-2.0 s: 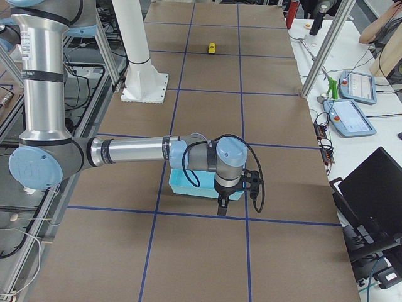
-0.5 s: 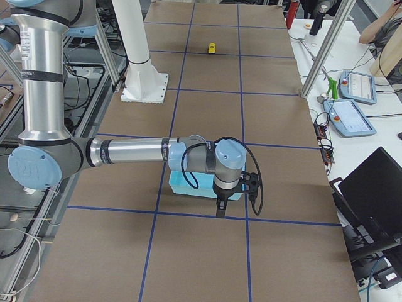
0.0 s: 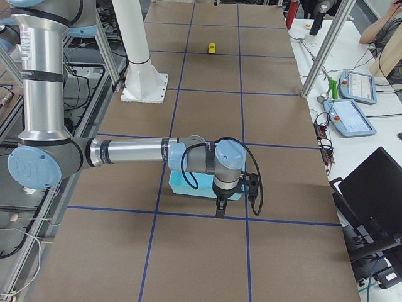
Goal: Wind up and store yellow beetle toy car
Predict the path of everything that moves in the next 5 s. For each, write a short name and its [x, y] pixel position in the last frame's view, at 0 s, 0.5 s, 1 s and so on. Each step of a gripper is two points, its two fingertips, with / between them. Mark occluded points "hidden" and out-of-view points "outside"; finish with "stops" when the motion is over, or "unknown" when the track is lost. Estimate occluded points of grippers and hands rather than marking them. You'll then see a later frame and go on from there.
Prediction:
robot's left gripper: [222, 1]/[216, 5] [216, 11]/[207, 13] [210, 20]/[199, 20] [216, 24]/[203, 24] [221, 28]/[209, 28] [223, 32]/[211, 32] [225, 37]/[214, 37] [222, 40]/[210, 39] [217, 42]/[206, 41] [217, 44]/[205, 43] [217, 45]/[206, 44]

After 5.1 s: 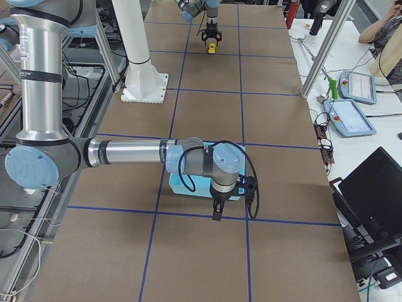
yellow beetle toy car: [212, 48] [212, 48] [212, 48] [212, 47] [210, 47] [204, 51] [203, 53] [204, 54] [207, 55] stops
robot's left gripper: [217, 45]/[206, 45] [217, 46]/[206, 46] [216, 47]/[207, 47] [215, 47]/[209, 47] [215, 46]/[209, 46] [208, 51]/[202, 51] [206, 53]/[200, 53] [207, 53]/[202, 53] [211, 54]/[205, 54] stops

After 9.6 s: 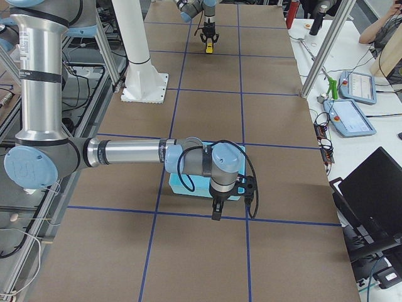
yellow beetle toy car: [209, 48] [209, 47] [209, 47] [209, 47] [209, 46] [207, 60] [206, 74] [204, 87] [203, 97] stops
robot's left gripper: [213, 47]/[207, 47] [212, 47]/[207, 46] [212, 46]/[207, 46] [212, 46]/[206, 46] [212, 46]/[206, 45] [216, 43]/[205, 43] [218, 40]/[207, 40] [222, 30]/[210, 31] [224, 19]/[212, 22] [224, 3]/[216, 9] outside
robot's right gripper: [219, 194]/[216, 216] [219, 194]/[216, 216] [219, 193]/[216, 215] [219, 193]/[216, 215] [219, 193]/[216, 215] [219, 193]/[216, 215] [219, 193]/[216, 215] [219, 193]/[216, 215] [220, 192]/[218, 214] [224, 185]/[223, 207] [228, 181]/[228, 203]

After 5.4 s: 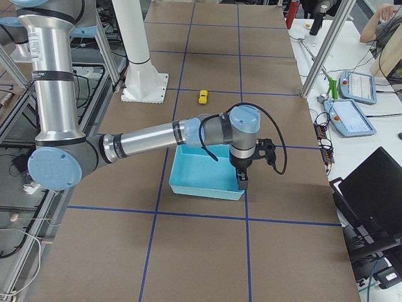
robot's right gripper: [237, 167]/[240, 188] [242, 137]/[251, 153] [243, 114]/[255, 125] [238, 103]/[251, 113] [232, 84]/[245, 94] [225, 80]/[241, 85] [220, 81]/[235, 84] [209, 87]/[223, 90] [201, 92]/[215, 93] [196, 92]/[210, 93] [192, 95]/[206, 96]

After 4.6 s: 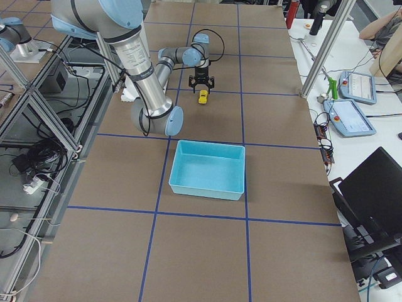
yellow beetle toy car: [203, 97] [203, 97] [203, 97] [203, 97] [204, 98] [212, 100] [219, 105] [217, 130] [215, 155] [216, 171] [221, 174]
robot's right gripper: [195, 93]/[208, 94] [192, 96]/[206, 96] [194, 98]/[207, 98] [196, 99]/[208, 98] [199, 99]/[207, 99] [207, 96]/[215, 97] [217, 106]/[225, 107] [228, 131]/[237, 134] [212, 163]/[221, 168] [209, 171]/[217, 178] [216, 173]/[224, 179]

